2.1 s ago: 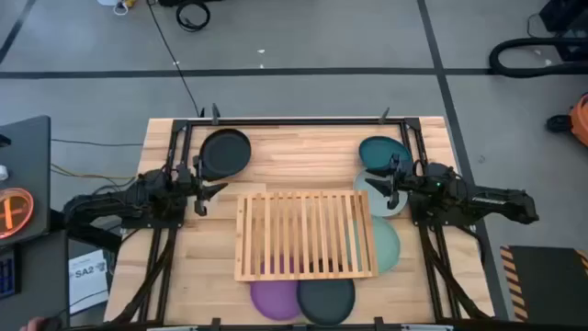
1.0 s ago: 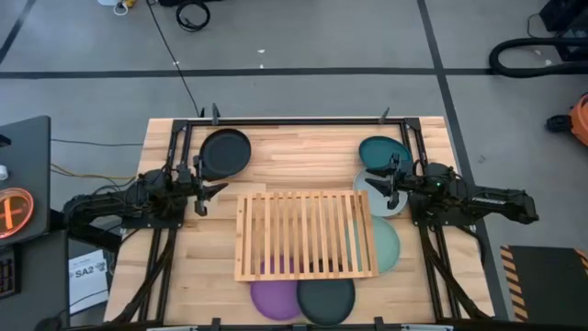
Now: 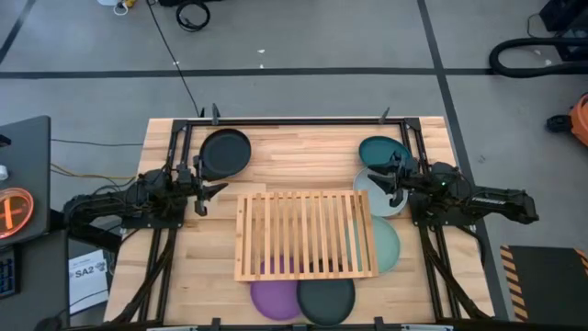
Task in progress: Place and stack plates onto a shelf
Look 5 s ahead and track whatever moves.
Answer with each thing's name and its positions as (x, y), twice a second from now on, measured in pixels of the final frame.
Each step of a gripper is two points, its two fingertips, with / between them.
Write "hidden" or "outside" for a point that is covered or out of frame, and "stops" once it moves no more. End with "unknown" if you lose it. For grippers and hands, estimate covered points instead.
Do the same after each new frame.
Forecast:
robot's right gripper: (368, 173)/(368, 165) (383, 153)/(384, 145) (375, 144)/(380, 136) (380, 148)/(386, 141) (385, 164)/(390, 156) (387, 177)/(390, 169) (384, 176)/(387, 168) (384, 178)/(387, 170) (385, 176)/(386, 173) stops

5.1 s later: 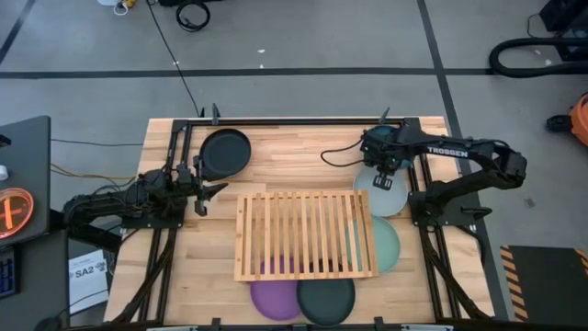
teal plate: (388, 147) (371, 123) (349, 105) (306, 124) (276, 161) (270, 195) (268, 213) (270, 217) stops
robot's right gripper: (384, 169)/(384, 168) (373, 145)/(374, 145) (349, 135)/(350, 135) (314, 158)/(314, 157) (296, 188)/(296, 187) (298, 221)/(297, 220) (298, 234)/(297, 233) (299, 237)/(299, 236) (301, 238)/(298, 235) (302, 239)/(297, 234) (302, 237)/(296, 231)

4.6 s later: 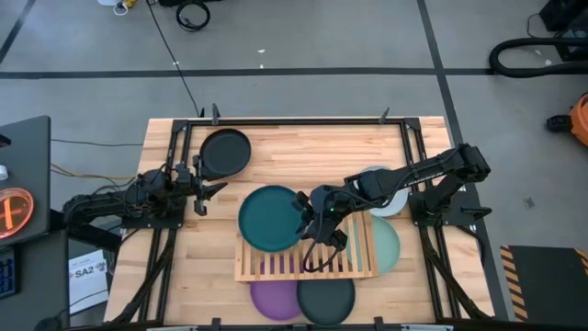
robot's right gripper: (302, 239)/(297, 234) (301, 236)/(295, 230) (305, 228)/(300, 221) (322, 190)/(320, 181) (355, 144)/(356, 135) (377, 125)/(380, 119) (383, 145)/(386, 140) (384, 161)/(387, 156) (382, 162)/(385, 157) (379, 169)/(381, 164) (382, 171)/(384, 167)

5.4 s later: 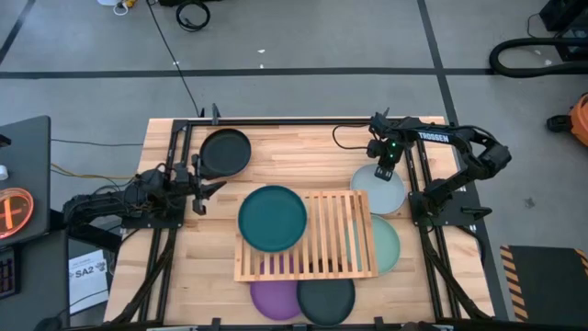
light blue plate: (378, 189) (375, 183) (365, 161) (349, 129) (335, 109) (325, 101) (318, 107) (315, 112) (310, 119) (305, 117) (304, 121)
robot's left gripper: (226, 174)/(227, 181) (221, 166)/(222, 173) (217, 157)/(219, 163) (217, 147)/(220, 152) (235, 131)/(240, 137) (261, 120)/(266, 126) (276, 115)/(282, 121) (278, 112)/(284, 119) (279, 113)/(284, 119) (278, 113)/(279, 114) (277, 112)/(278, 113)
robot's right gripper: (383, 169)/(383, 169) (382, 163)/(383, 162) (383, 144)/(383, 143) (370, 114)/(370, 113) (359, 96)/(359, 95) (353, 92)/(353, 92) (347, 99)/(347, 99) (344, 104)/(344, 103) (339, 110)/(339, 110) (335, 114)/(337, 112) (328, 122)/(334, 115)

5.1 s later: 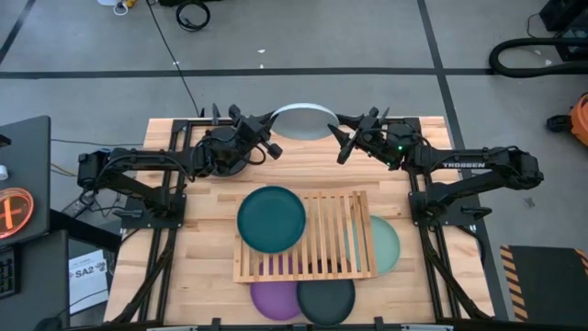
teal plate: (271, 220) (271, 220) (271, 220) (271, 220) (271, 220) (271, 220) (269, 224) (266, 232) stops
light blue plate: (304, 121) (302, 123) (296, 136) (283, 168) (269, 200) (271, 211) (268, 221) (266, 231) stops
robot's left gripper: (276, 112)/(277, 113) (273, 110)/(274, 111) (276, 124)/(277, 126) (262, 152)/(262, 153) (254, 173)/(254, 174) (259, 186)/(260, 187) (257, 195)/(257, 196) (256, 202)/(257, 205) (256, 201)/(258, 207) (256, 196)/(259, 207) (254, 178)/(257, 188)
robot's right gripper: (329, 125)/(335, 116) (350, 140)/(357, 129) (361, 139)/(368, 129) (355, 141)/(362, 131) (350, 144)/(357, 133) stops

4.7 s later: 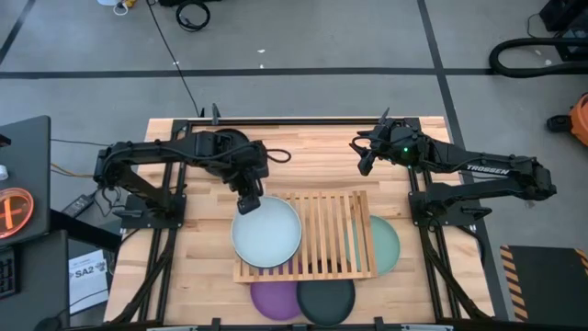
black plate: (225, 153) (225, 153) (225, 153) (225, 153) (225, 153) (225, 153) (227, 153) (231, 153) (234, 153) (232, 146) (239, 137)
robot's left gripper: (256, 193)/(259, 203) (251, 158)/(254, 168) (227, 113)/(232, 121) (231, 115)/(235, 123) (233, 123)/(235, 130) (232, 126)/(233, 134) (233, 129)/(234, 136) (232, 131)/(232, 133) (230, 131)/(230, 132) (228, 122)/(228, 123) (232, 115)/(233, 115)

